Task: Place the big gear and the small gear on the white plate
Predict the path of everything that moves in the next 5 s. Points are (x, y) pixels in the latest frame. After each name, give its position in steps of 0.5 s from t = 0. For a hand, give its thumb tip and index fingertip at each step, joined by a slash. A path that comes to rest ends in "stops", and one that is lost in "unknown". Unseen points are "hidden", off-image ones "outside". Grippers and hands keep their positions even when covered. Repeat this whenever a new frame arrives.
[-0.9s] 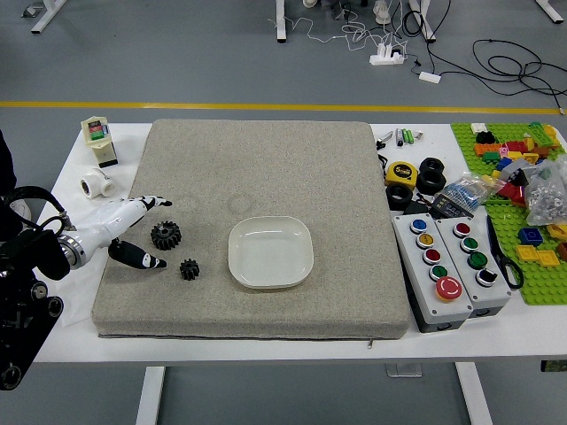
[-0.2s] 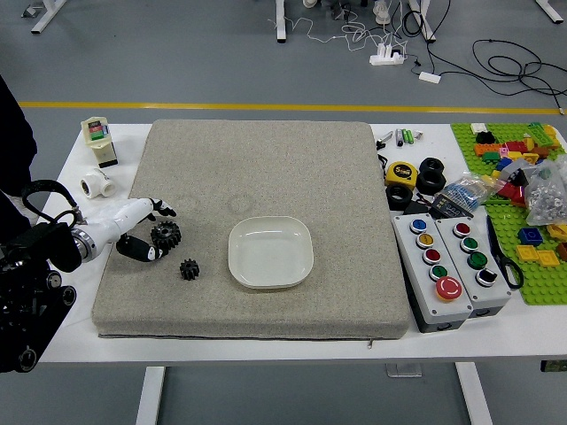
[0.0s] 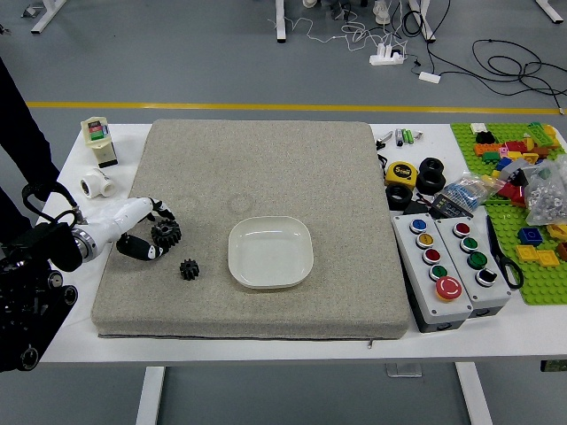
big black gear: (166, 234) (171, 220) (241, 221) (271, 257) (274, 265) (276, 269) stops
small black gear: (189, 269) (189, 269) (189, 269) (189, 269) (189, 269) (189, 269) (189, 269) (188, 268) (187, 265) (196, 248) (230, 217)
white and black robot hand: (166, 250)/(174, 219) (169, 236)/(179, 206) (236, 238)/(254, 207) (264, 273)/(283, 243) (257, 266)/(275, 220) (236, 268)/(252, 218) (203, 280)/(223, 246) (192, 275)/(209, 264) (191, 270)/(204, 269) (201, 253)/(214, 252) (234, 222)/(249, 220)

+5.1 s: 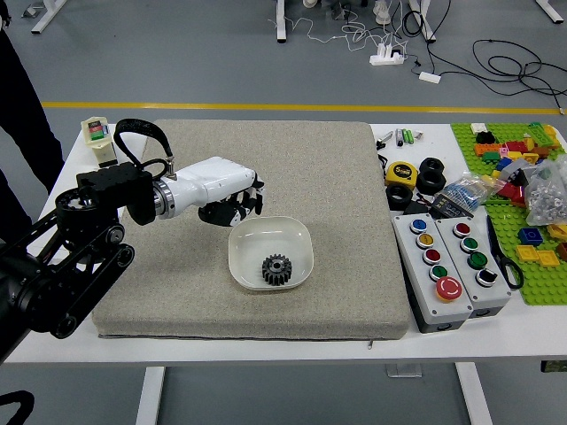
small black gear: (238, 211) (254, 217) (263, 230) (264, 236) stops
white and black robot hand: (242, 215)/(258, 213) (258, 221)/(272, 217) (269, 233)/(283, 213) (266, 211)/(270, 157) (177, 137)/(151, 87) (85, 137)/(61, 120) (58, 147)/(58, 139) (62, 146)/(82, 143) (78, 149)/(105, 151) (86, 153)/(110, 154) (88, 154)/(113, 156)

